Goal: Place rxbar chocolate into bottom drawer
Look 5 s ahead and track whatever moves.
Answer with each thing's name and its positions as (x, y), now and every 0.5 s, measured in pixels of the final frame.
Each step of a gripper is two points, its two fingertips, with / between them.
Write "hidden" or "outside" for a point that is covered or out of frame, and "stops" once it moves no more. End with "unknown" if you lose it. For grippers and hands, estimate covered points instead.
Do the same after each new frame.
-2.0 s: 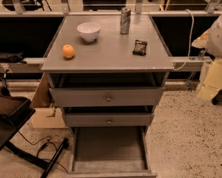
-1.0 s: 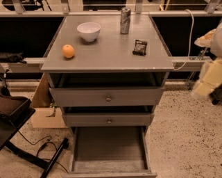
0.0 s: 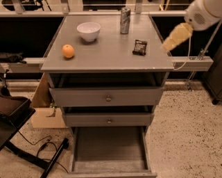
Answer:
robot gripper with yellow fingers: (162, 50)/(180, 28) (159, 47)/(179, 28) (154, 44)/(178, 26) (143, 38)/(174, 25) (131, 40)/(167, 32) (124, 45)/(159, 40) (120, 50)/(154, 46) (122, 49)/(157, 47) (125, 52)/(160, 50) (123, 52)/(158, 50) (121, 50)/(154, 49)

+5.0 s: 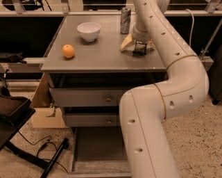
black rxbar chocolate bar: (140, 48) (140, 48) (141, 48) (141, 48) (142, 48) (151, 45) (167, 40) (176, 38) (178, 38) (180, 39) (186, 41)
robot gripper with yellow fingers: (121, 50)/(154, 49) (128, 50)/(151, 48) (135, 49)/(147, 48) (135, 49)/(148, 48) (135, 49)/(148, 48) (145, 44)/(156, 43) (160, 37)/(171, 37) (173, 32)/(179, 32) (176, 30)/(181, 30) (178, 32)/(183, 32) (185, 33)/(189, 33)

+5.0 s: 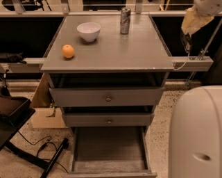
black rxbar chocolate bar: (186, 41) (192, 45) (188, 55) (184, 85) (175, 115) (171, 118) (166, 121) (149, 128) (133, 131) (130, 140) (129, 145)
robot gripper with yellow fingers: (185, 33)/(189, 33) (192, 36)/(196, 37) (189, 47)/(194, 49) (186, 80)/(189, 81) (176, 111)/(179, 113) (172, 113)/(175, 116) (167, 116)/(170, 119) (150, 124)/(153, 126) (136, 128)/(138, 130) (132, 136)/(135, 139) (131, 141)/(133, 144)

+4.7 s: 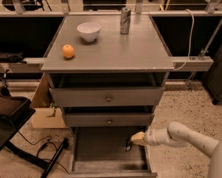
black rxbar chocolate bar: (129, 143) (129, 145) (127, 147) (124, 148) (121, 149) (121, 148) (121, 149) stops
robot gripper with yellow fingers: (131, 139)/(134, 142) (131, 141)/(133, 145) (129, 143)/(131, 146) (126, 144)/(128, 147) (123, 145)/(125, 148) (123, 145)/(125, 148) (122, 145)/(125, 148) (121, 144)/(127, 150) (119, 140)/(131, 152) (119, 139)/(136, 154) (123, 141)/(141, 154)

